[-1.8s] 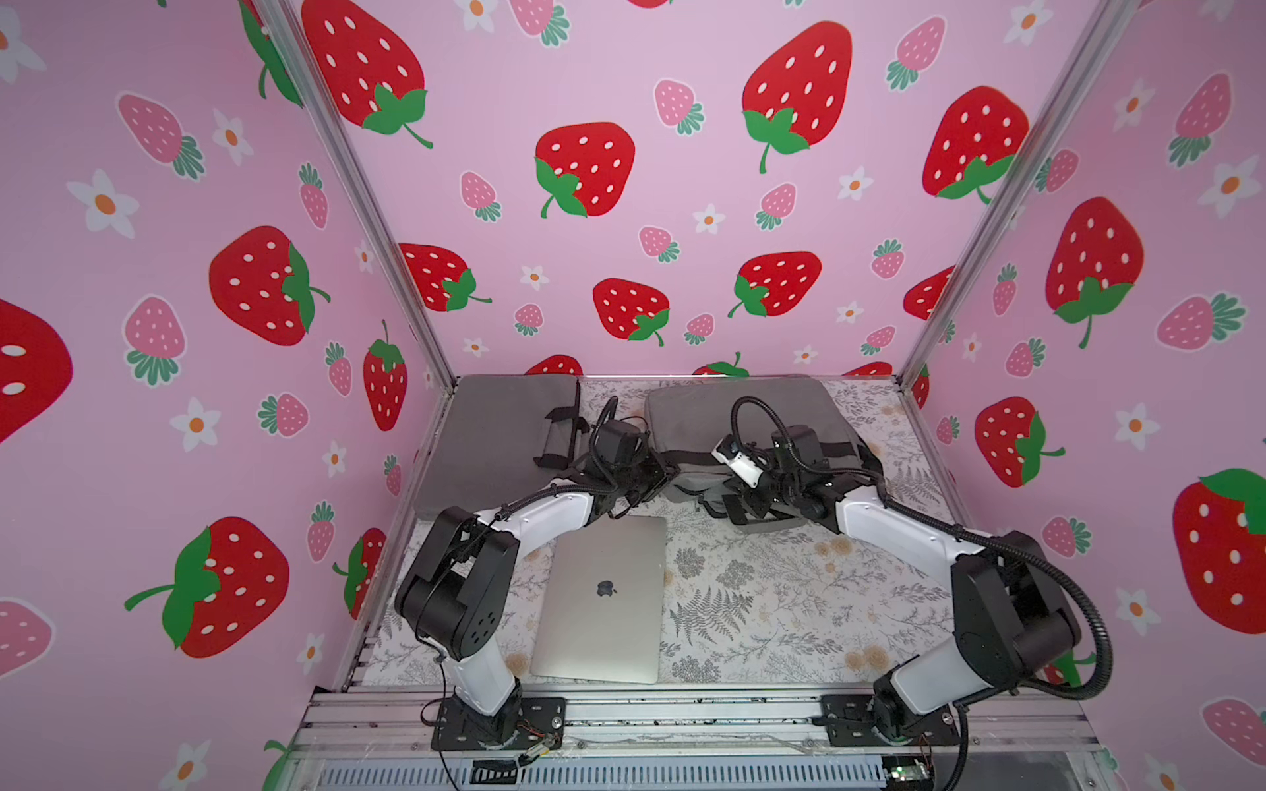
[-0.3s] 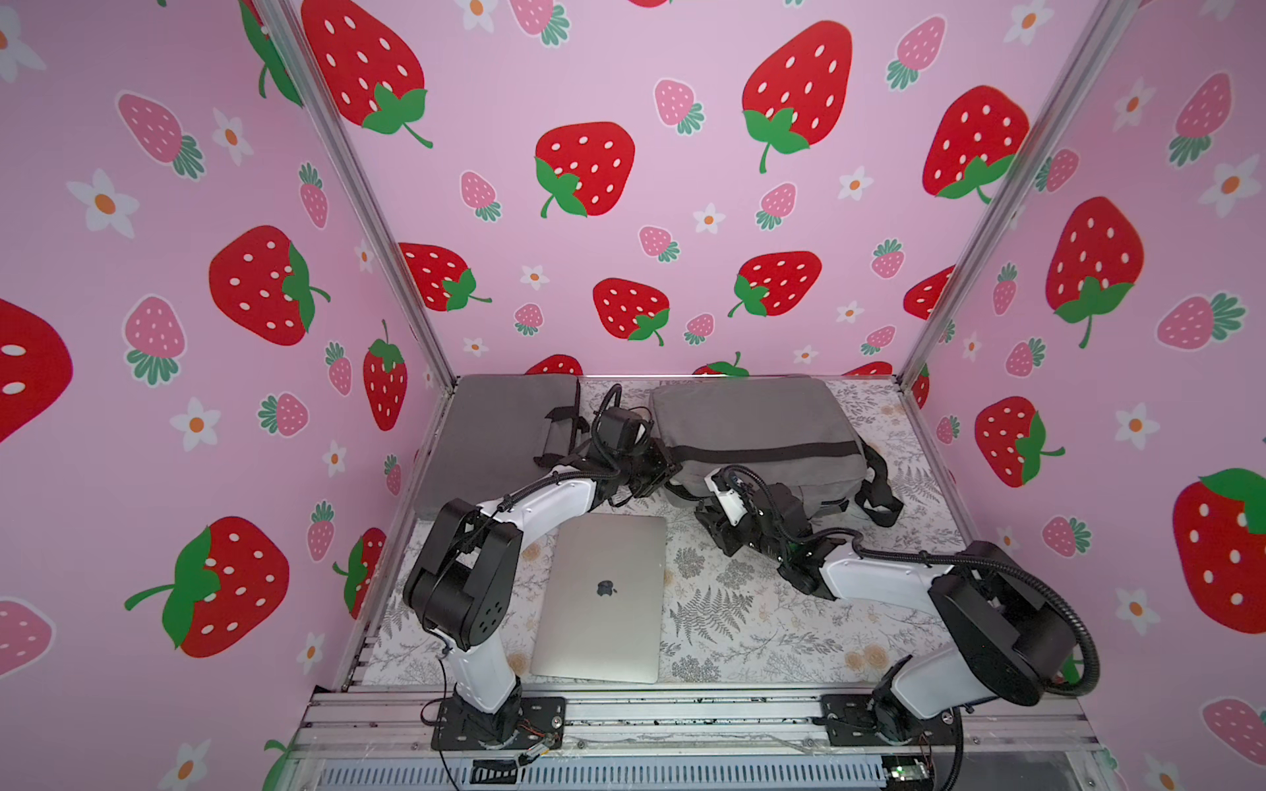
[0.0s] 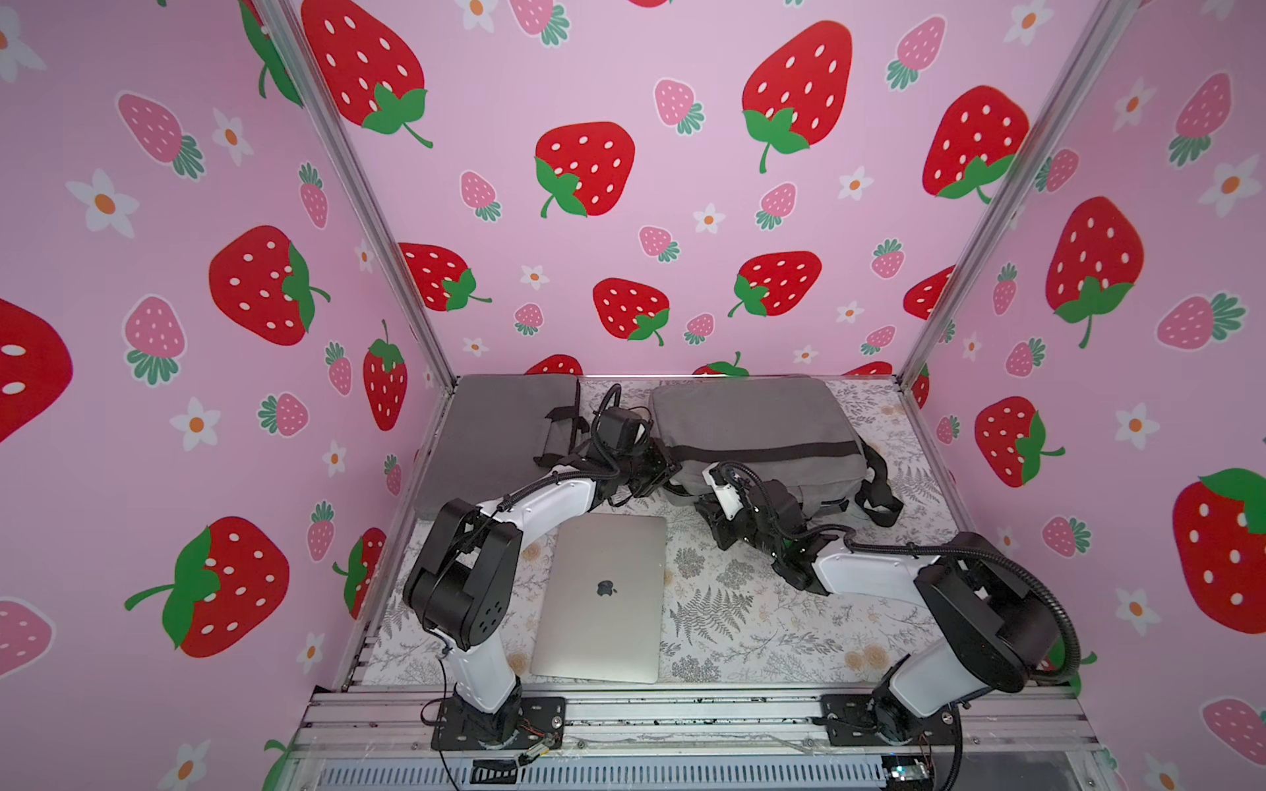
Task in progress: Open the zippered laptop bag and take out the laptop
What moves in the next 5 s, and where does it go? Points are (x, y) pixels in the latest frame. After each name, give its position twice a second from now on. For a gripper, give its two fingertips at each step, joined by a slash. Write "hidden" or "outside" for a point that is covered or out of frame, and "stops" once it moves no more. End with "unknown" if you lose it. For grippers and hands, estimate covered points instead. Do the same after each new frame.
robot's left gripper: (681, 467)/(681, 467) (680, 468)/(681, 467) (677, 464)/(677, 464) (669, 459)/(670, 459) (659, 455)/(659, 455) (657, 457)/(657, 457) (655, 456)/(655, 456) (657, 461)/(657, 461) (659, 464)/(659, 464) stops
robot's right gripper: (695, 505)/(705, 498) (701, 499)/(701, 499) (715, 501)/(716, 500) (760, 508)/(761, 508) (829, 505)/(830, 505) (858, 495)/(859, 495) (864, 482)/(865, 482) (839, 485)/(863, 487) (806, 498)/(832, 519) (805, 486)/(823, 509) (813, 485)/(813, 486)

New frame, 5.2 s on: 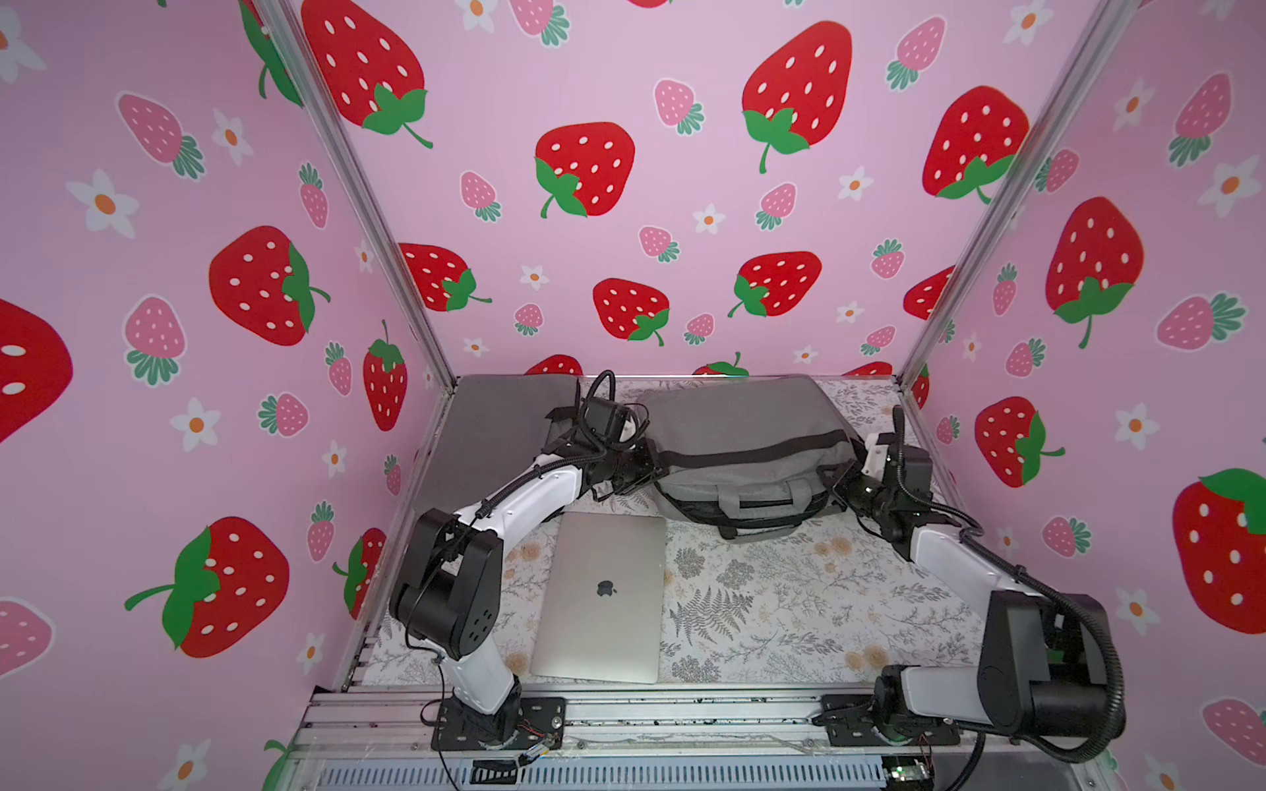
gray laptop bag with dark stripe: (746, 445) (727, 446) (715, 448) (709, 449) stops
robot's left gripper: (668, 472)/(668, 472) (673, 488)/(673, 488) (679, 519)/(691, 515) (700, 489)/(724, 495) (727, 495)/(754, 513) (714, 496)/(741, 516) (720, 495)/(732, 504) (724, 495)/(724, 495) (721, 465)/(722, 465) (729, 444)/(730, 444) (731, 442)/(732, 442)
robot's right gripper: (818, 469)/(818, 470) (802, 423)/(803, 424) (788, 419)/(789, 419) (787, 420)/(788, 420) (786, 420)/(787, 421) (785, 420)/(786, 421) (783, 419)/(787, 422) (781, 420)/(794, 428) (802, 434)/(821, 447) (771, 454)/(778, 465) (739, 444)/(746, 454)

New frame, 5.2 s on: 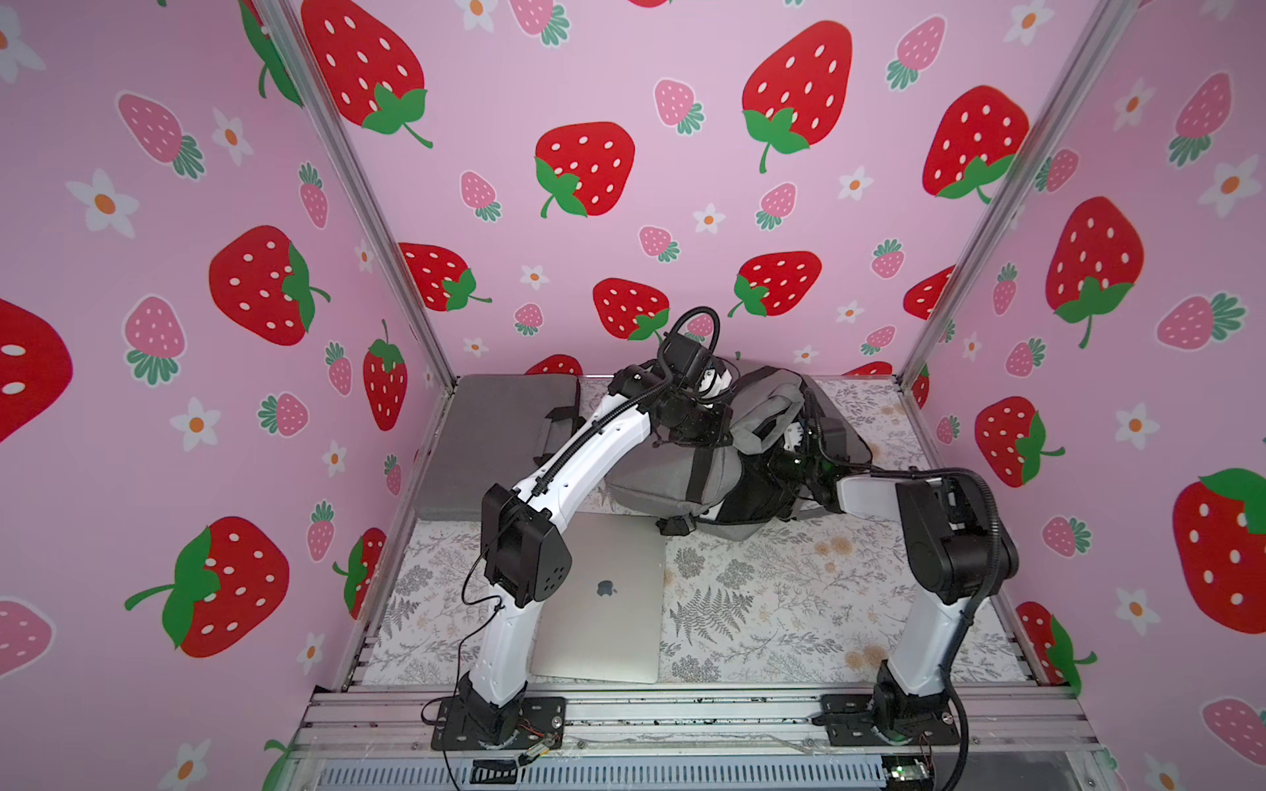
silver laptop: hidden hidden hidden (714, 447) (744, 451) (756, 457) (772, 465) (812, 497) (829, 504) stops
robot's left gripper: (732, 442)/(733, 442) (735, 441)/(735, 441) (735, 454)/(736, 454) (724, 446)/(725, 446) (731, 448)/(732, 448) (746, 472)/(746, 472) (737, 471)/(742, 472) (716, 459)/(729, 459) (633, 435)/(652, 432) (625, 456)/(643, 453) (627, 467)/(641, 463)
robot's right gripper: (733, 450)/(740, 461) (721, 444)/(727, 456) (714, 445)/(715, 449) (737, 450)/(739, 453) (782, 452)/(784, 456) (792, 455)/(793, 459) (807, 465)/(808, 469) (843, 496)/(846, 501) (861, 498)/(864, 501) stops

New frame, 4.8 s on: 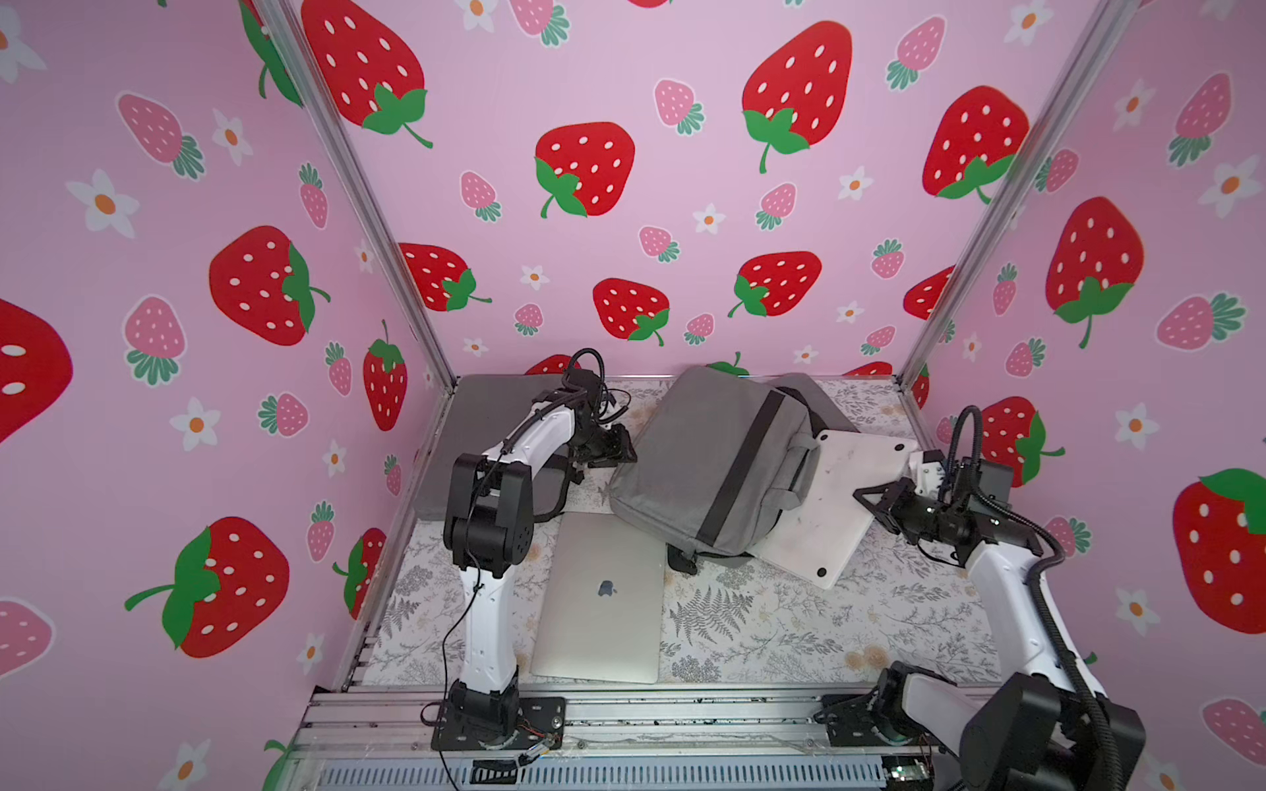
gray laptop bag with dark stripe: (712, 459) (710, 455) (700, 451) (661, 444) (622, 436) (572, 438) (531, 436) (512, 439) (507, 440) (501, 442) (497, 443)
silver laptop: (827, 502) (826, 499) (824, 494) (819, 481) (814, 468) (803, 468) (794, 470) stops
robot's left gripper: (620, 464)/(637, 461) (637, 465)/(637, 465) (622, 441)/(623, 441) (586, 439)/(587, 439) (552, 442)/(553, 442) (497, 456)/(498, 456) (457, 450)/(458, 450) (441, 470)/(450, 463) (443, 458)/(470, 444) (542, 441)/(575, 441) (577, 461)/(611, 472)
robot's right gripper: (857, 493)/(859, 497) (854, 491)/(857, 495) (851, 479)/(853, 483) (851, 459)/(852, 463) (846, 455)/(847, 459) (833, 456)/(835, 459) (824, 458)/(825, 461) stops

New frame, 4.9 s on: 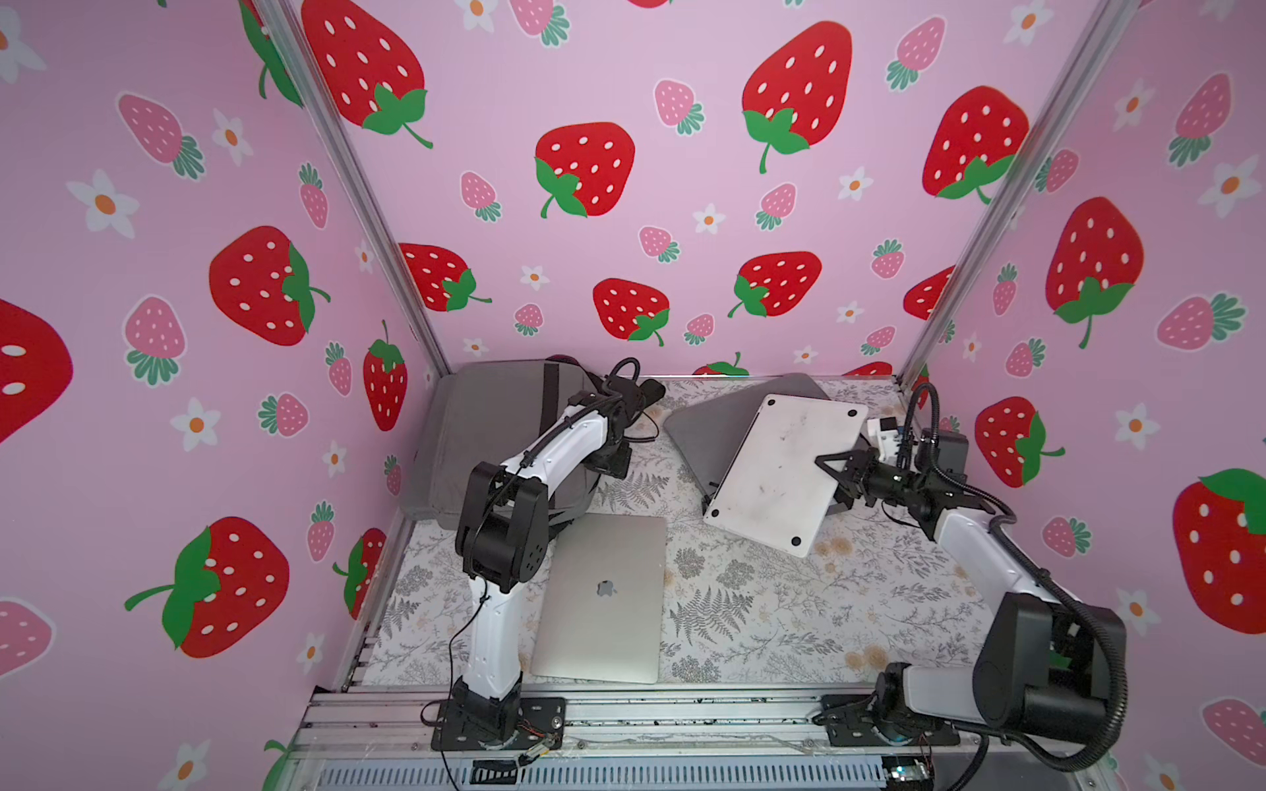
silver laptop: (787, 473) (787, 473) (787, 473) (787, 473) (787, 473) (787, 472) (786, 471) (777, 473) (761, 473) (750, 455) (748, 441)
robot's left gripper: (577, 462)/(611, 471) (573, 462)/(605, 475) (577, 462)/(592, 470) (582, 453)/(583, 453) (554, 419)/(555, 419) (537, 423)/(538, 423) (546, 451)/(552, 456) (540, 435)/(579, 449) (617, 463)/(656, 456) (682, 459)/(706, 445) (699, 460)/(713, 448)
robot's right gripper: (817, 459)/(819, 463) (817, 460)/(819, 463) (817, 460)/(819, 463) (817, 460)/(819, 463) (817, 459)/(819, 463) (817, 458)/(818, 461) (817, 457)/(819, 461) (811, 459)/(812, 462) (794, 460)/(795, 462) (785, 440)/(786, 443) (785, 427)/(785, 430)

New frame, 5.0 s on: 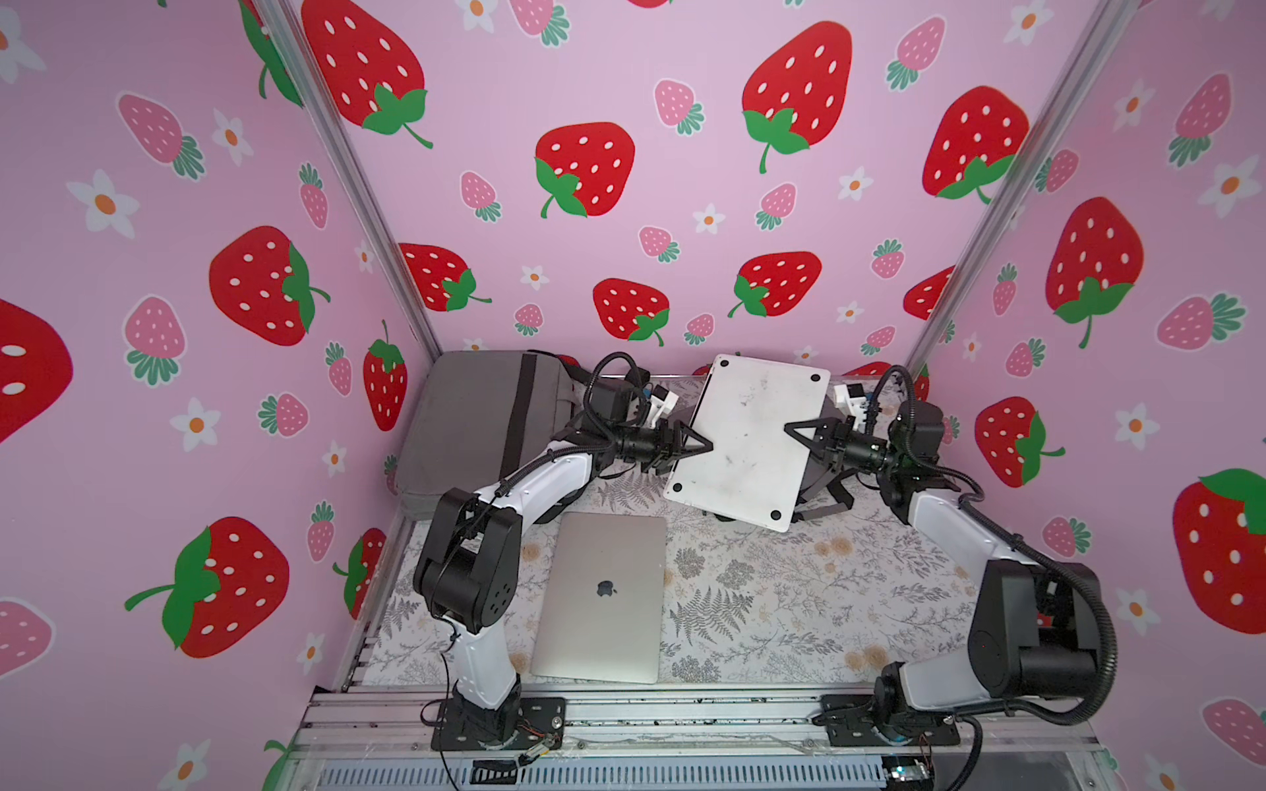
silver laptop: (748, 441) (746, 427) (746, 425) (744, 423) (728, 427) (712, 431) (696, 435) (711, 434) (725, 433) (715, 432) (700, 430)
robot's left gripper: (699, 460)/(713, 448) (708, 447)/(714, 440) (710, 444)/(715, 437) (713, 443)/(718, 435) (716, 440)/(718, 436) (716, 449)/(719, 446) (683, 452)/(689, 452) (679, 459)/(685, 462) (688, 458)/(692, 463) (688, 450)/(691, 455) (690, 446)/(692, 451)
robot's right gripper: (785, 427)/(785, 430) (786, 410)/(785, 413) (785, 409)/(784, 412) (784, 407)/(783, 411) (784, 409)/(783, 413) (784, 416)/(788, 432) (793, 414)/(813, 431) (758, 387)/(778, 408) (731, 386)/(747, 409) (734, 395)/(743, 412) (737, 404)/(739, 410)

